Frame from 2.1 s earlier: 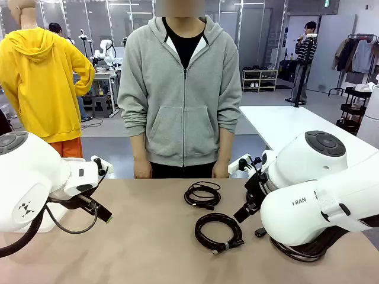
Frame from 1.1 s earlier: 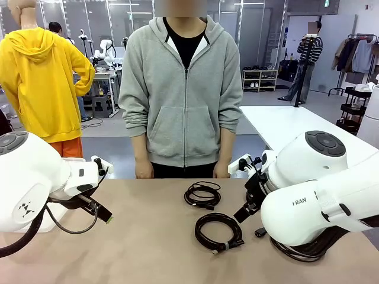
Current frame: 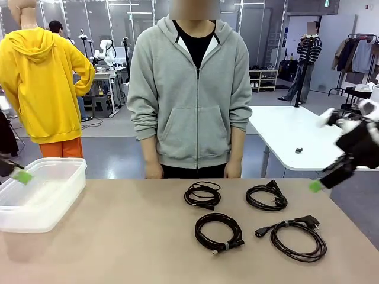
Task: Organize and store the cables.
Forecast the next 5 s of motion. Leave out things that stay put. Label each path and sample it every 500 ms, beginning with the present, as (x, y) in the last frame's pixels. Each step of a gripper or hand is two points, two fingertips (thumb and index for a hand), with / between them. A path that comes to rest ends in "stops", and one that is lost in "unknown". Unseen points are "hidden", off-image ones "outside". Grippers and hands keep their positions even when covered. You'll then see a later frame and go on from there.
coiled black power cable: (267, 196) (267, 196) (267, 196) (257, 178) (243, 159) (225, 139) (249, 125) (263, 121) (270, 120) (274, 121) (284, 119)
hand on the left: (161, 183)/(157, 190) (176, 183)/(172, 190) (179, 180)/(175, 188) (194, 172)/(191, 178) (212, 158)/(210, 164) (239, 126)/(240, 134) (265, 116)/(265, 123) (290, 129)/(289, 136) (305, 141)/(304, 147) (306, 134)/(303, 141) (292, 106)/(292, 110)
hand on the right: (226, 179)/(230, 187) (254, 162)/(253, 168) (276, 195)/(284, 196) (264, 172)/(272, 175) (250, 148)/(257, 154) (234, 124)/(240, 131) (254, 111)/(260, 117) (269, 109)/(276, 115) (276, 109)/(281, 113) (279, 110)/(285, 114) (288, 105)/(294, 109)
robot's left gripper: (37, 182)/(29, 172) outside outside stops
robot's right gripper: (320, 175)/(307, 188) outside/(375, 192) outside outside outside outside outside (338, 180)/(347, 202) (303, 203)/(317, 224) (302, 205)/(316, 227) (297, 213)/(309, 234)

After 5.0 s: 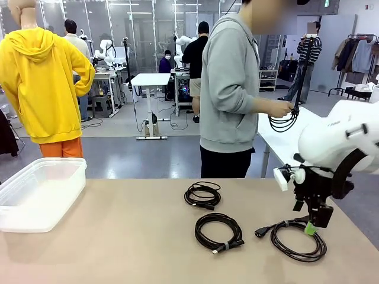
coiled black power cable: (294, 239) (294, 239) (294, 239) (294, 239) (294, 239) (296, 233) (280, 222) (232, 220) (182, 221) (164, 230) (160, 237)
coiled black power cable: (284, 119) (274, 120) (263, 122) (255, 123) (255, 121) (261, 117) (265, 117) hidden hidden hidden hidden
hand on the left: (292, 106)/(292, 110) (283, 106)/(282, 111) (266, 113)/(265, 118) (256, 114)/(255, 119) (256, 111)/(256, 116) (264, 106)/(263, 110) (267, 104)/(268, 108) outside outside outside outside
hand on the right: (288, 105)/(294, 109) (281, 105)/(287, 109) (265, 109)/(271, 111) (256, 110)/(263, 111) (256, 107)/(263, 108) (262, 102)/(274, 101) (267, 101)/(284, 99) outside outside (265, 93)/(273, 95) (266, 93)/(275, 94)
robot's right gripper: (297, 213)/(309, 234) (290, 217)/(299, 237) (284, 214)/(293, 233) (288, 226)/(290, 229) (287, 224)/(289, 229) (290, 219)/(292, 222) (290, 202)/(291, 205) (244, 200)/(244, 203) (187, 201)/(186, 204) (168, 213)/(166, 215) (166, 223)/(164, 227)

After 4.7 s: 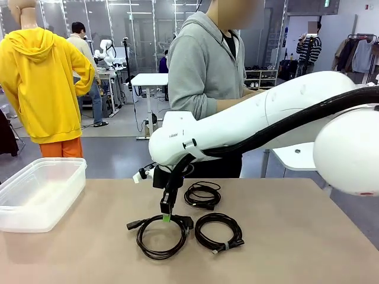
coiled black power cable: hidden hidden hidden hidden (261, 112) (259, 112) (258, 115) (260, 116) (262, 117) (265, 118) (270, 122)
hand on the left: outside outside outside outside (274, 95)/(276, 103) (276, 100)/(277, 108) (275, 105)/(275, 113) (276, 105)/(277, 112) (278, 109)/(280, 115) (281, 114)/(282, 120) (280, 121)/(281, 127)
hand on the right: (265, 93)/(273, 95) (267, 92)/(276, 93) (268, 92)/(277, 92) outside (271, 92)/(280, 95) (273, 98)/(280, 104) (273, 103)/(279, 109) (274, 105)/(279, 110) (277, 108)/(282, 114) (280, 111)/(285, 117) (274, 119)/(281, 124)
robot's left gripper: outside outside outside outside (68, 158)/(56, 146) (90, 167)/(78, 154) (134, 178)/(123, 161) (157, 190)/(147, 171) (155, 187)/(146, 168) (157, 201)/(154, 179) (160, 210)/(161, 189)
robot's right gripper: (167, 218)/(165, 221) (168, 217)/(161, 228) (168, 210)/(161, 221) (194, 190)/(187, 204) (246, 191)/(247, 208) (303, 200)/(308, 223) (347, 199)/(355, 224) outside (375, 202)/outside stops

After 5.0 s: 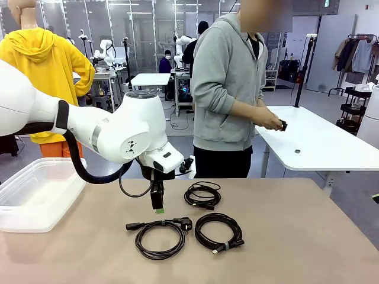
coiled black power cable: (159, 238) (159, 238) (159, 238) (159, 238) (160, 238) (159, 233) (156, 214) (156, 209) (138, 200) (113, 188) (50, 177)
coiled black power cable: (270, 122) (259, 133) (254, 150) (274, 186) (293, 214) (298, 222) stops
hand on the left: (280, 121)/(281, 127) (259, 128)/(264, 137) (245, 142)/(250, 156) outside outside outside (175, 180)/(170, 187) (176, 180)/(171, 187) (182, 180)/(177, 187) (190, 178)/(186, 186) (221, 160)/(221, 170)
hand on the right: (274, 119)/(281, 124) (258, 126)/(264, 133) (255, 145)/(262, 148) (282, 180)/(291, 182) (301, 204)/(312, 207) (284, 184)/(292, 188) (246, 157)/(247, 162) (245, 166)/(247, 171) (249, 171)/(250, 175) (252, 173)/(252, 177) (256, 173)/(255, 177)
robot's left gripper: (160, 210)/(161, 189) (158, 216)/(160, 197) (160, 223)/(161, 204) (163, 225)/(164, 217) (163, 224)/(163, 223) (163, 222)/(163, 219) (159, 196)/(159, 193) (160, 192)/(160, 188) (157, 191)/(157, 188) (119, 174)/(121, 171) (62, 163)/(65, 159)

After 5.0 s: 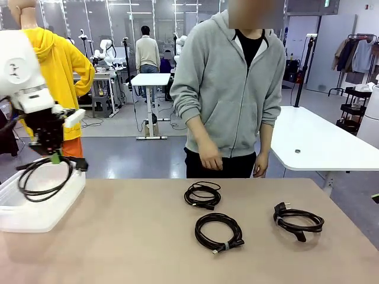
coiled black power cable: (50, 177) (34, 180) (30, 183) (38, 191) (38, 196) stops
thin coiled black cable: (203, 196) (203, 195) (204, 189) (209, 176) (226, 151) (233, 126) (224, 123) (227, 124) (233, 125) (242, 122) (247, 120)
hand on the left: (221, 160)/(221, 170) (222, 176)/(217, 183) (221, 181)/(214, 187) (221, 166)/(215, 170) (230, 135)/(222, 143) (228, 114)/(225, 125) (220, 120)/(219, 128) (225, 123)/(226, 129) (232, 124)/(237, 131) (242, 123)/(243, 129) (253, 120)/(253, 126)
hand on the right: (256, 173)/(255, 177) (256, 167)/(255, 171) (256, 166)/(255, 170) (253, 167)/(252, 172) (247, 152)/(246, 159) (237, 130)/(237, 138) (229, 120)/(231, 127) (228, 119)/(233, 126) (236, 121)/(239, 128) (245, 118)/(251, 124) (251, 116)/(258, 122)
robot's left gripper: (62, 163)/(65, 159) (30, 165)/(34, 161) (39, 170)/(43, 167) (42, 182)/(48, 176) (40, 182)/(53, 169) (39, 179)/(51, 166) (40, 181)/(53, 167) (40, 181)/(53, 167) (42, 165)/(53, 151) (23, 174)/(29, 158) (12, 202)/(6, 186)

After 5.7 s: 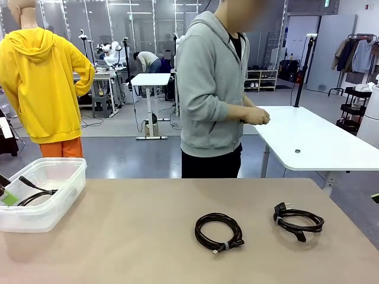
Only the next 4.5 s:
thin coiled black cable: (252, 118) (262, 119) (270, 120) (271, 120) (266, 124) (254, 132) (240, 135) (224, 136) (209, 137) (217, 132)
hand on the left: (268, 115)/(268, 121) (284, 125)/(284, 132) (292, 141)/(294, 147) (289, 148)/(294, 152) (276, 142)/(282, 147) (257, 123)/(260, 131) (239, 116)/(242, 124) (222, 116)/(225, 125) (206, 118)/(210, 127) (214, 114)/(219, 123)
hand on the right: (259, 113)/(265, 119) (269, 114)/(276, 119) (273, 115)/(280, 118) (273, 116)/(283, 118) (270, 119)/(279, 121) (264, 126)/(266, 130) (253, 128)/(251, 134) (237, 128)/(234, 134) (221, 129)/(219, 135) (232, 124)/(228, 131)
robot's right gripper: (374, 202)/outside (363, 199)/(372, 225) (301, 198)/(293, 215) (287, 207)/(272, 216) (288, 206)/(272, 215) (293, 218)/(273, 222) (289, 223)/(266, 226) (274, 232)/(274, 232) (274, 230)/(272, 231) (278, 225)/(274, 226)

